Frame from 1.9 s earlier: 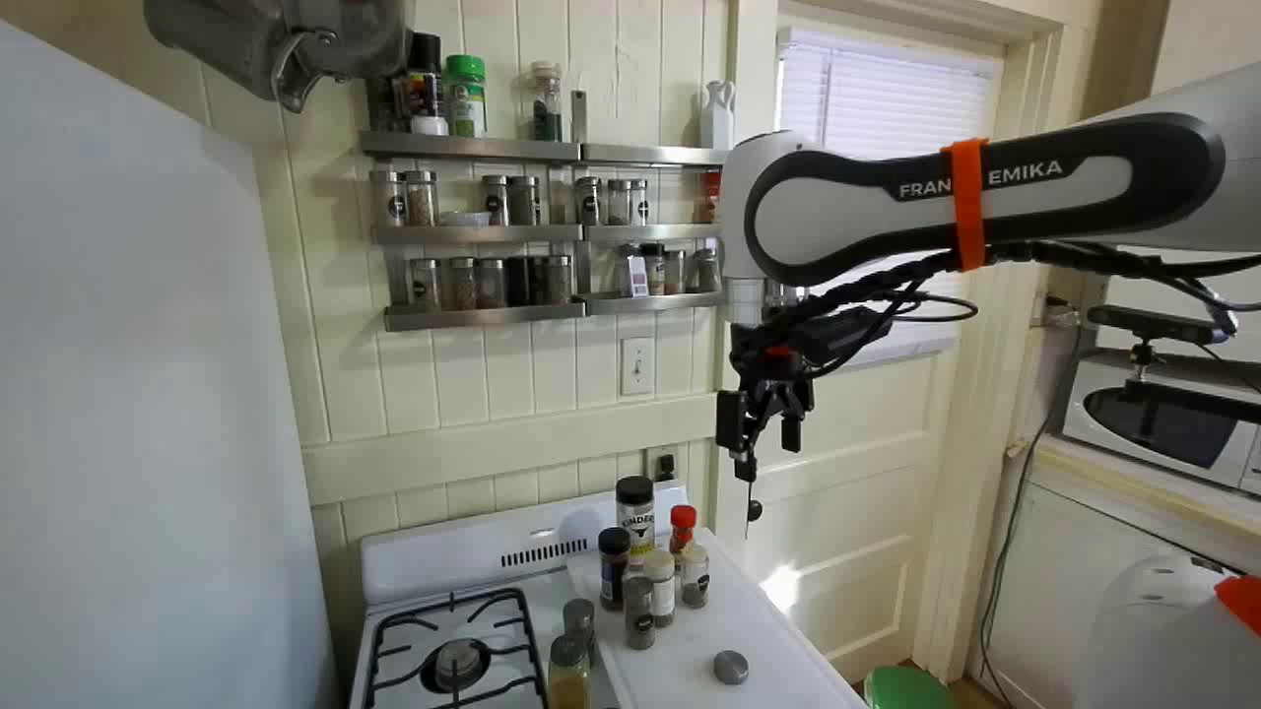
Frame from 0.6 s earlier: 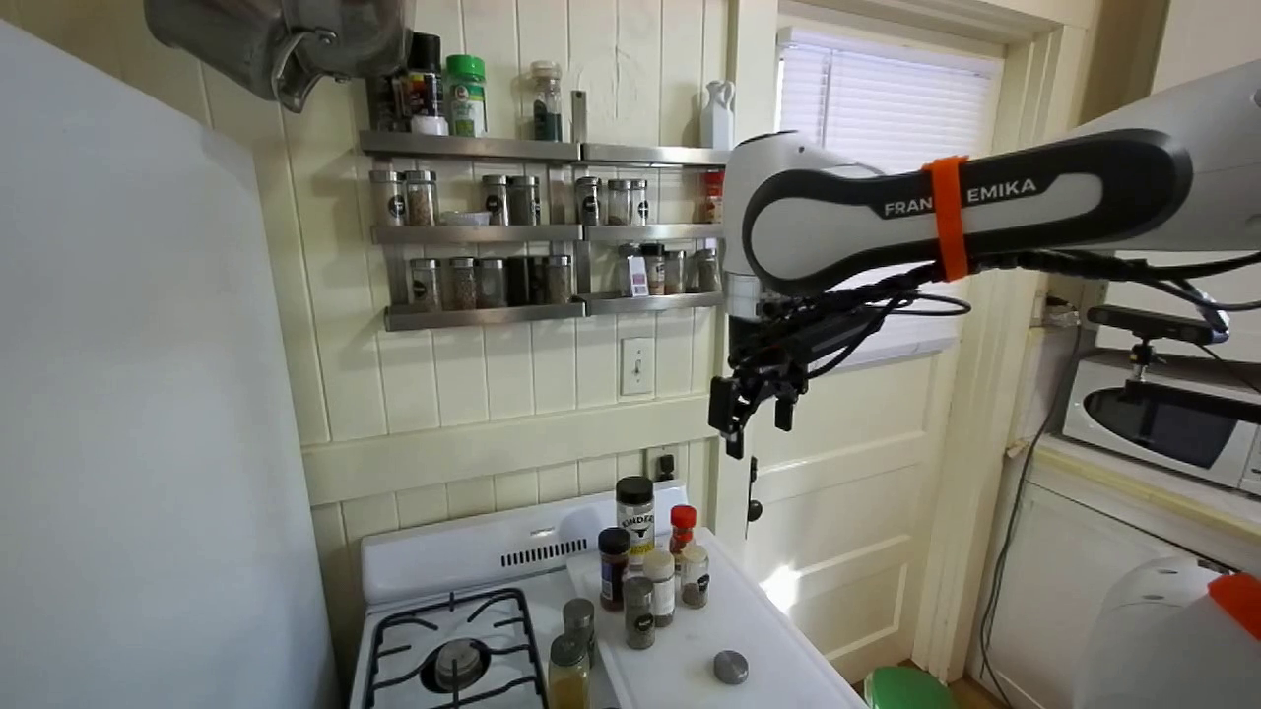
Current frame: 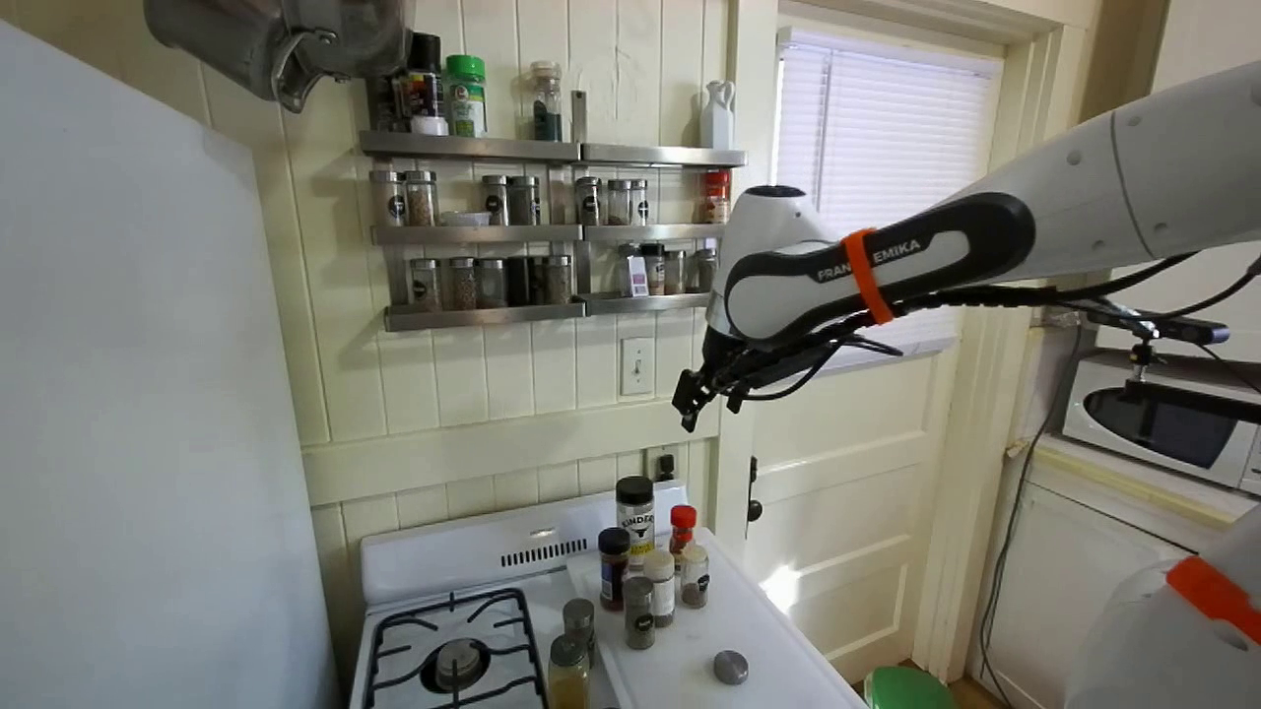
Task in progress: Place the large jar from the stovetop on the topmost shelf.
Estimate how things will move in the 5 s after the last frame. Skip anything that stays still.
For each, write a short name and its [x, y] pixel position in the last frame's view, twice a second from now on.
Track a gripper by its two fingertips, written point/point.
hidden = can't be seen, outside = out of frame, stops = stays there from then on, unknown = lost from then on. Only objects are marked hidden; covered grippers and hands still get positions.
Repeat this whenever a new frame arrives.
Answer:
gripper: [731, 412]/[690, 430] [718, 436]/[679, 451] [715, 439]/[676, 454] [691, 460]/[653, 475] [661, 480]/[624, 496] [663, 492]/[627, 511] [665, 498]/[629, 517] stops

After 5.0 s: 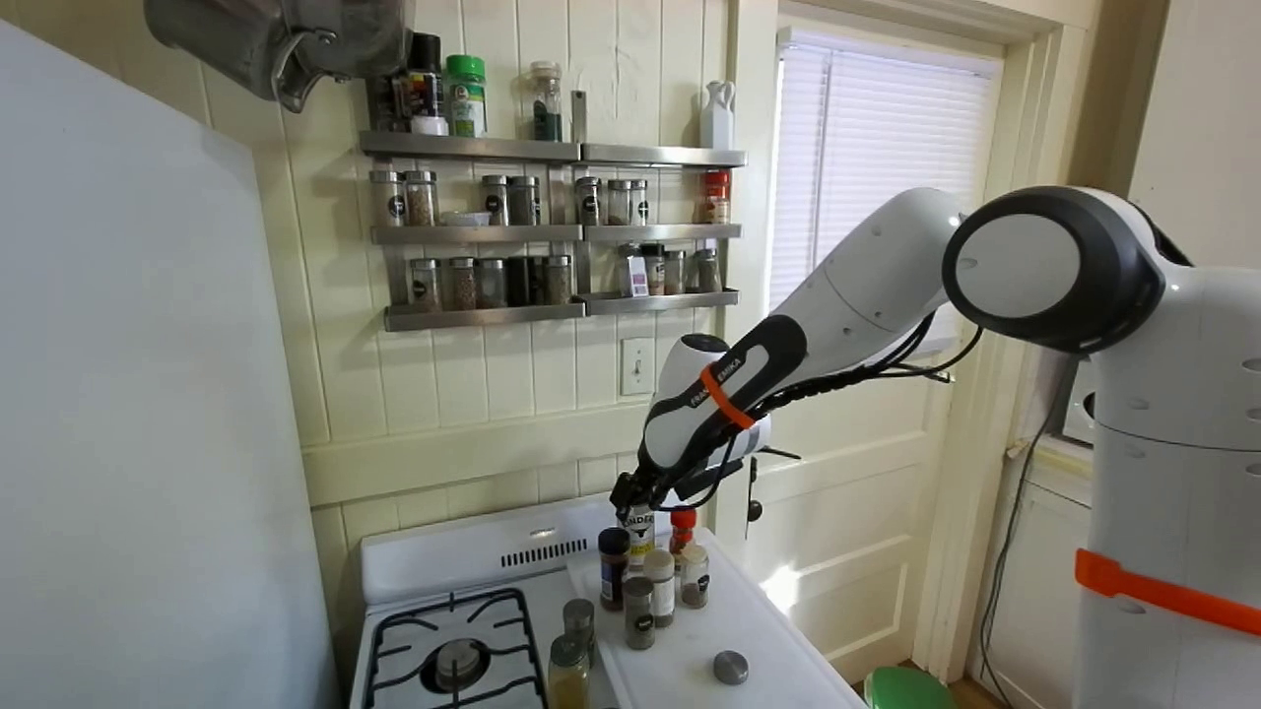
large black-lidded seasoning jar with white and yellow label: [634, 520] [634, 520] [634, 520] [634, 520] [634, 520] [634, 518] [609, 459] [574, 360] [562, 263] [560, 252] [568, 128]
gripper: [657, 500]/[622, 520] [650, 497]/[615, 517] [650, 504]/[612, 523] [649, 504]/[609, 522] [650, 511]/[621, 524] [652, 507]/[624, 522] [629, 445]/[600, 461] [588, 345]/[553, 358] [588, 233]/[548, 239] [584, 236]/[544, 243] [590, 117]/[547, 121]

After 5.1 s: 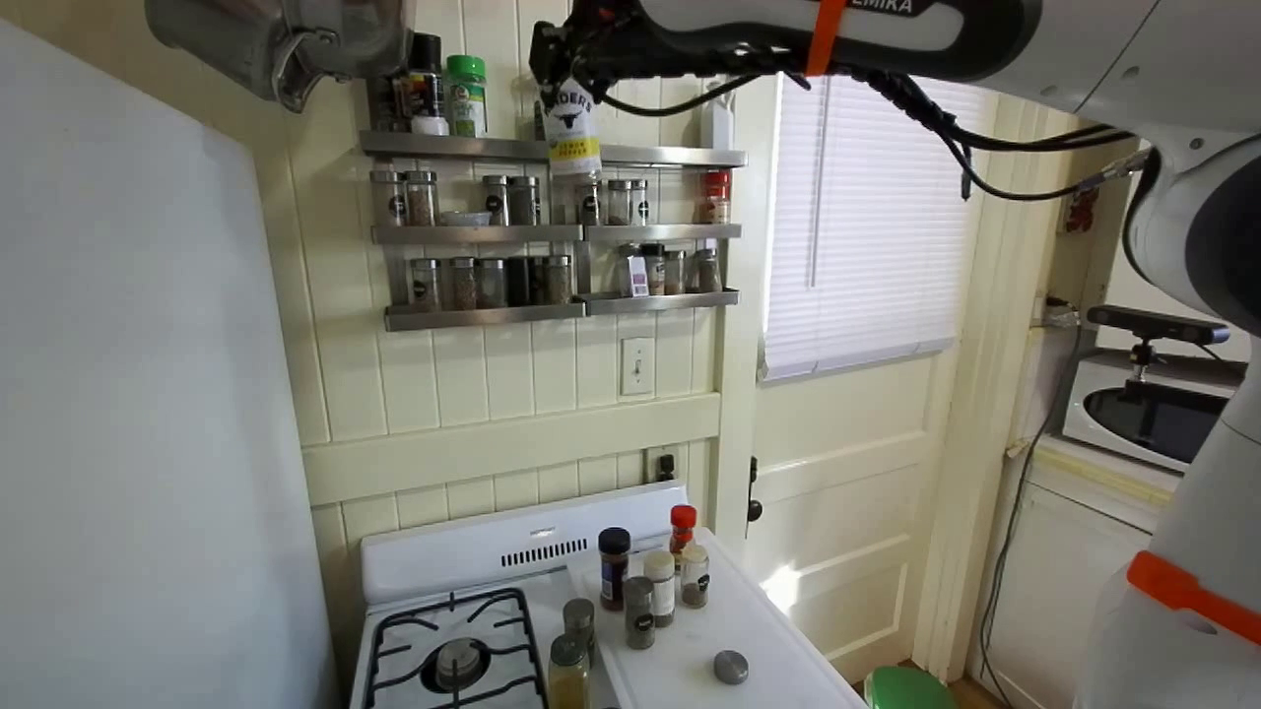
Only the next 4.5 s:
large black-lidded seasoning jar with white and yellow label: [569, 110] [563, 74] [530, 70] [513, 77] [508, 84] [505, 91] stops
gripper: [594, 98]/[550, 103] [586, 47]/[547, 57] [546, 46]/[510, 57] [531, 52]/[495, 62] [526, 64]/[489, 70] [524, 75]/[488, 77] [534, 59]/[479, 64] [528, 88]/[469, 94] [592, 119]/[531, 132] [605, 195]/[556, 210]

